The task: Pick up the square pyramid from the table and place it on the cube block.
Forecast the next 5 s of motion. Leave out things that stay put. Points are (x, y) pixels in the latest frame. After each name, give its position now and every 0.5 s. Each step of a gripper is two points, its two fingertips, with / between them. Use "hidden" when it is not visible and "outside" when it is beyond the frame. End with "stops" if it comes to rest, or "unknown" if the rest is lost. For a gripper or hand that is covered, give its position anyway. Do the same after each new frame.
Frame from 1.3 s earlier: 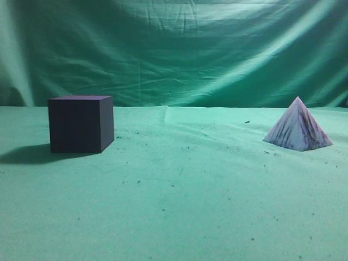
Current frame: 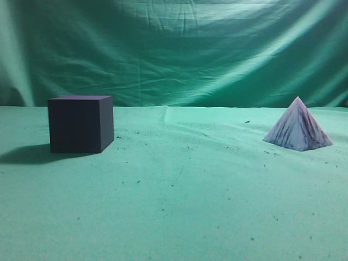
marbled white square pyramid: (298, 128) (298, 128) (298, 128) (298, 128) (298, 128) (299, 127) (301, 126) hidden (82, 59) (81, 69) (80, 77)
black robot gripper: outside outside outside (286, 76)/(340, 81) (271, 131)/(321, 127) (276, 144)/(317, 132) (281, 141)/(316, 129) outside (58, 77)/(101, 65) (52, 89)/(103, 78) (47, 99)/(105, 89)

